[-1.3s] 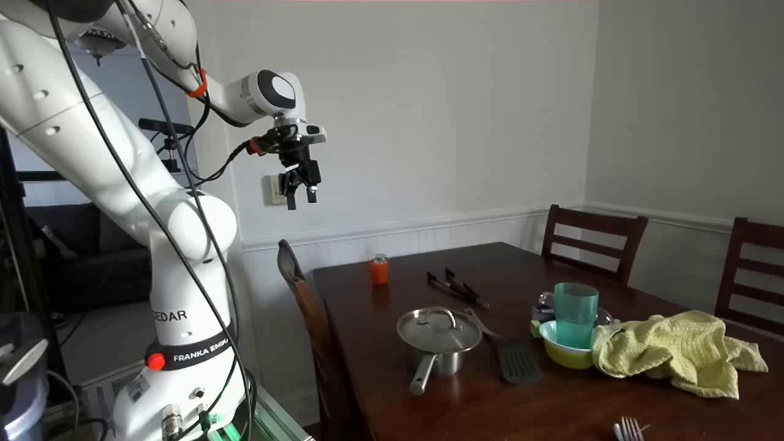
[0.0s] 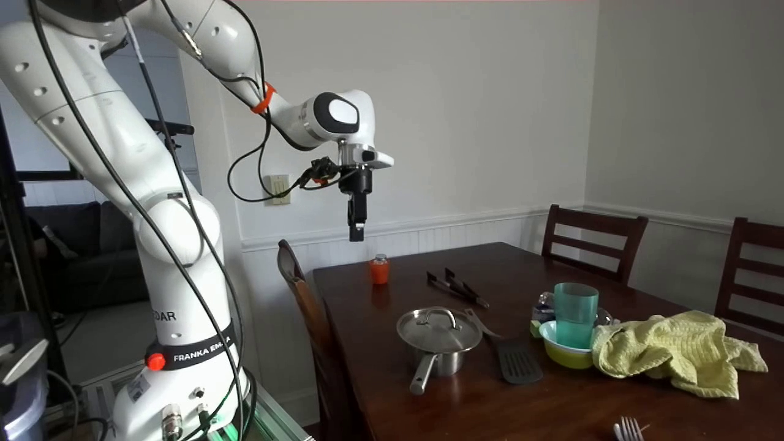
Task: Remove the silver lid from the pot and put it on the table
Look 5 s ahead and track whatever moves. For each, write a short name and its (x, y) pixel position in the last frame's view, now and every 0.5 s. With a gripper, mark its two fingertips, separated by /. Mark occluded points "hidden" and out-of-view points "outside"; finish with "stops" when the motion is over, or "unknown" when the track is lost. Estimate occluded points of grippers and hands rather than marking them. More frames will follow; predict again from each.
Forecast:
silver pot lid: (439, 328) (439, 328) (439, 328) (439, 328) (439, 328) (439, 328) (441, 327) (447, 323) (469, 332) (491, 358) (499, 395)
gripper: (360, 240)/(355, 241) (382, 276)/(386, 267) (385, 283)/(390, 273) (409, 302)/(413, 287) (431, 315)/(434, 298) (437, 318)/(438, 303) (443, 322)/(443, 316) (446, 319)/(446, 317) (468, 311)/(469, 310) (494, 349)/(495, 346) (493, 384)/(495, 381)

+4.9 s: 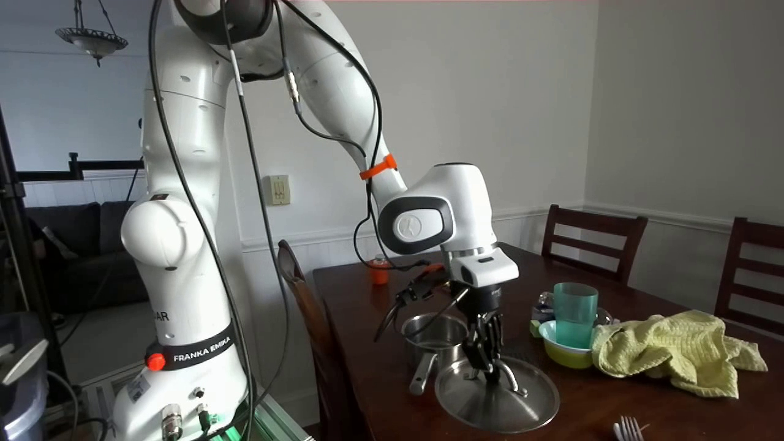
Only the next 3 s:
silver pot lid: (497, 392) (502, 402) (506, 411) (510, 421) (514, 432) stops
gripper: (494, 381)/(495, 378) (492, 384)/(494, 381) (494, 391)/(495, 388) (509, 418)/(510, 415) (516, 435)/(518, 426) (526, 435)/(531, 405) (535, 404)/(541, 367)

